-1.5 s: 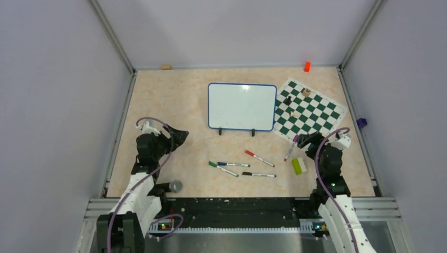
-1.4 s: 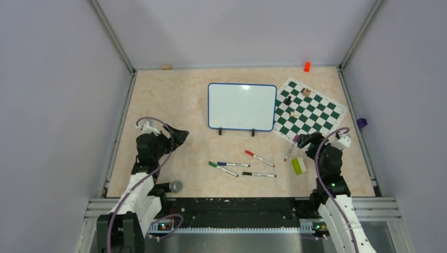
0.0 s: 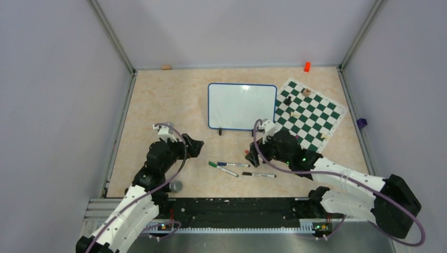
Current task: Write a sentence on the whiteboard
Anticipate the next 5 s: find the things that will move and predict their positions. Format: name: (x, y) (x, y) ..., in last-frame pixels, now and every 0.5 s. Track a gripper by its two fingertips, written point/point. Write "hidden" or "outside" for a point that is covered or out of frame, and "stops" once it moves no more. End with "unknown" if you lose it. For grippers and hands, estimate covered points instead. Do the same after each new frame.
blue marker's white body: (235, 165) (236, 163) (236, 160) (236, 158) (238, 158) (233, 158) (230, 156) (227, 153) (226, 152) (224, 141) (225, 137)
blue marker cap: (221, 164) (223, 159) (224, 155) (225, 151) (227, 150) (221, 150) (217, 148) (214, 146) (214, 145) (212, 134) (212, 131)
robot's left gripper: (187, 143)/(202, 142) (186, 144)/(201, 143) (186, 145)/(201, 144) (190, 146)/(203, 144) (195, 146)/(206, 141) (206, 146)/(212, 141) (210, 144)/(215, 141) (213, 144)/(216, 141) (215, 144)/(215, 144) (215, 133)/(215, 133) (214, 128)/(214, 128)
robot's right gripper: (246, 156)/(258, 147) (238, 164)/(244, 155) (239, 167)/(242, 162) (240, 162)/(240, 161) (241, 160)/(241, 160) (235, 161)/(236, 161) (227, 157)/(228, 156) (226, 156)/(226, 156) (221, 159)/(229, 150) (223, 146)/(234, 138) (221, 139)/(226, 136)

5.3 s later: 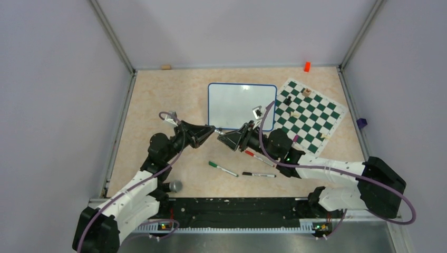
blue marker's white body: (225, 135) (225, 135) (225, 135) (228, 136) (243, 143) (258, 150) (268, 156) (273, 155) (276, 153) (276, 150) (273, 144)
blue marker cap: (212, 129) (211, 129) (211, 129) (211, 129) hidden hidden hidden hidden hidden (198, 144) (198, 144)
robot's left gripper: (214, 127)/(214, 127) (214, 128)/(214, 127) (214, 127)/(214, 127) (213, 128)/(213, 127) (192, 123)/(192, 122) (195, 144)/(196, 143) (190, 154)/(191, 154) (188, 152)/(189, 151) (187, 153)/(190, 150) (186, 151)/(193, 144) (182, 127)/(194, 118)
robot's right gripper: (218, 136)/(222, 134) (219, 135)/(221, 134) (218, 133)/(220, 132) (218, 133)/(218, 133) (239, 145)/(240, 144) (255, 147)/(256, 147) (263, 152)/(264, 152) (265, 150)/(266, 150) (268, 150)/(270, 150) (269, 148)/(270, 149) (262, 138)/(263, 138)

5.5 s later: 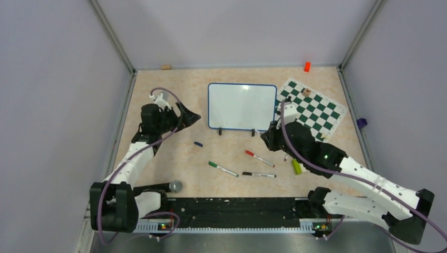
blue marker's white body: (270, 138) (257, 130) (257, 123) (262, 119) (265, 116) stops
robot's left gripper: (187, 122)/(199, 116) (186, 116)/(198, 112) (198, 114)/(206, 111) (192, 110)/(201, 108) (180, 115)/(188, 109) (182, 111)/(191, 109) (195, 105)/(202, 104) (205, 104)/(211, 103) (214, 110)/(217, 110) (215, 117)/(218, 117) (216, 119)/(218, 119)
robot's right gripper: (263, 134)/(264, 134) (247, 131)/(249, 131) (249, 120)/(250, 120) (253, 116)/(255, 116) (258, 113)/(259, 112) stops

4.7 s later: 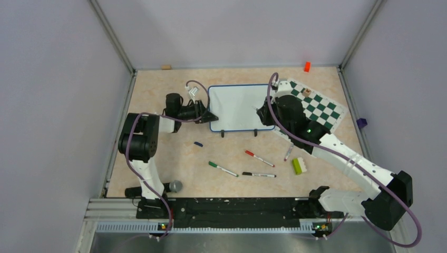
blue marker's white body: (266, 114) (267, 115) (269, 115) (269, 116) (268, 115) (267, 115) (266, 115) (264, 116) hidden hidden (259, 103)
robot's left gripper: (216, 118)/(218, 118) (216, 121)/(218, 120) (211, 120)/(217, 120) (199, 117)/(208, 118) (163, 122)/(179, 115) (169, 127)/(182, 119) (197, 121)/(205, 117) (200, 115)/(210, 113) (205, 116)/(216, 118) stops
robot's right gripper: (259, 111)/(260, 110) (259, 111)/(260, 111) (262, 113)/(263, 112) (262, 113)/(264, 113) (260, 113)/(262, 113) (259, 111)/(261, 111) (259, 111)/(260, 111) (257, 112)/(259, 112) (253, 104)/(255, 104) (243, 104)/(244, 104) (244, 112)/(245, 112)

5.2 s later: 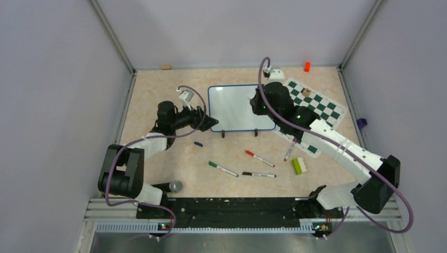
blue marker's white body: (259, 103) (258, 105) (261, 111) (263, 115) (264, 118) (263, 120) (261, 121) (261, 121) (259, 119) (256, 117) (254, 115)
robot's right gripper: (252, 102)/(253, 102) (250, 100)/(252, 100) (252, 106)/(253, 105) (256, 110)/(257, 109) (257, 116)/(258, 116) (260, 118)/(261, 118) (257, 120)/(258, 119) (257, 120)/(258, 120) (255, 117)/(256, 116) (250, 117)/(251, 116) (246, 113)/(247, 112)

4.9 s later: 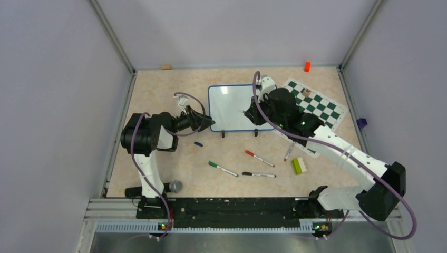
blue marker's white body: (254, 115) (254, 115) (253, 115) (253, 114) (254, 114) (256, 113) (249, 112) (235, 108) hidden hidden hidden
robot's left gripper: (212, 118)/(214, 121) (209, 120)/(212, 123) (211, 118)/(214, 121) (215, 121)/(215, 122) (215, 122)/(215, 123) (216, 124)/(216, 124) (218, 126)/(218, 126) stops
robot's right gripper: (246, 113)/(247, 112) (245, 113)/(246, 112) (245, 112)/(246, 111) (246, 111)/(247, 111) (246, 111)/(247, 110) (248, 111)/(250, 110) (247, 111)/(248, 111) (227, 106)/(228, 105) (221, 101)/(222, 101) (217, 100)/(219, 99) (217, 100)/(218, 99)

